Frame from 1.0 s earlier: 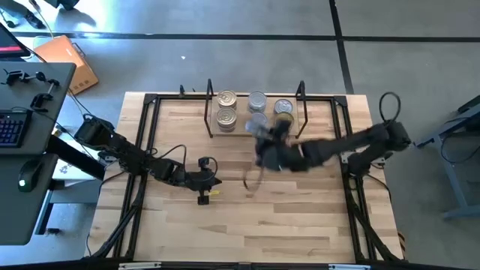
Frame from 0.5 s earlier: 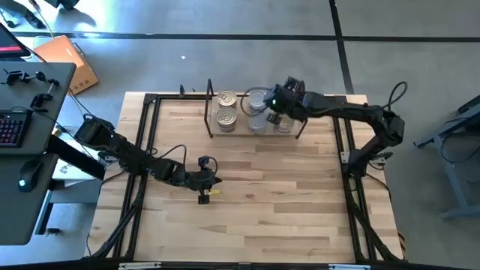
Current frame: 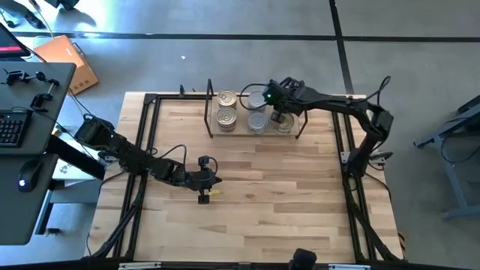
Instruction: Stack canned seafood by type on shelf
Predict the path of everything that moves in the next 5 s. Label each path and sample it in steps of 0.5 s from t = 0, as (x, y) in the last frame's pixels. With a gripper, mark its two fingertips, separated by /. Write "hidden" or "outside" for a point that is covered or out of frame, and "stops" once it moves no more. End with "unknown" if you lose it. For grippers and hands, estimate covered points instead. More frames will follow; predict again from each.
robot's left gripper: (221, 180)/(221, 180) (221, 180)/(221, 180) (221, 180)/(221, 180) (221, 180)/(221, 180) (221, 180)/(221, 180) (221, 184)/(221, 184) (222, 182)/(222, 182) (225, 175)/(225, 175) (201, 159)/(201, 159) (183, 146)/(183, 146) (189, 149)/(189, 149)
robot's right gripper: (280, 102)/(282, 96) (282, 104)/(284, 98) (279, 109)/(280, 105) (280, 106)/(282, 103) (281, 105)/(283, 102) (269, 121)/(269, 120) (290, 161)/(290, 161) (308, 165)/(308, 165) stops

